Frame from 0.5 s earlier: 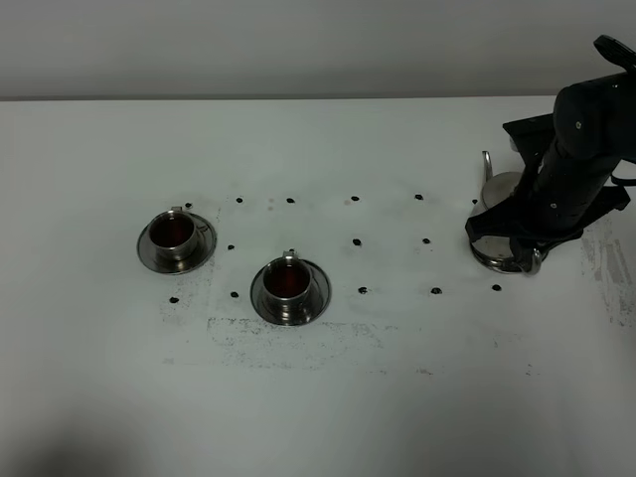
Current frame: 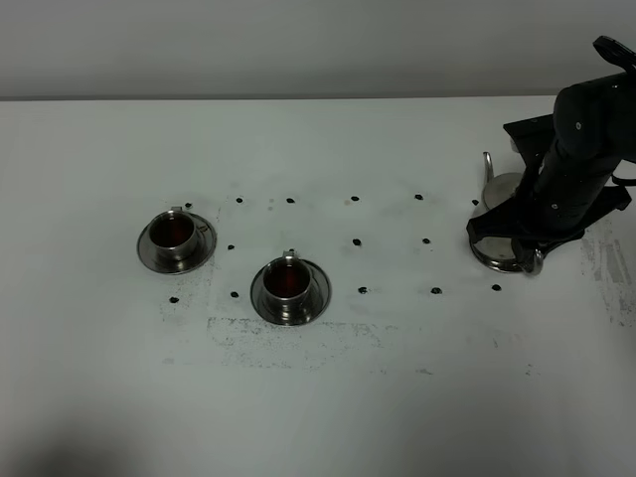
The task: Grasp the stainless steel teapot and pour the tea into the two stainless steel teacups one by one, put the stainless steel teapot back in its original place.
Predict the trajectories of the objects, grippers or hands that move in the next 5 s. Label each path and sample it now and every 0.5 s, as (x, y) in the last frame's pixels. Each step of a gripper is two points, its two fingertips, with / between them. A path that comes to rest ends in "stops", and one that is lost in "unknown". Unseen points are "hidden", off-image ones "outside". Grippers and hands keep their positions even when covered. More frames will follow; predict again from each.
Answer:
black robot gripper: (528, 269)/(540, 262) (523, 267)/(542, 259) (517, 264)/(545, 256) (519, 250)/(554, 242) (529, 225)/(570, 216) outside outside outside outside outside outside

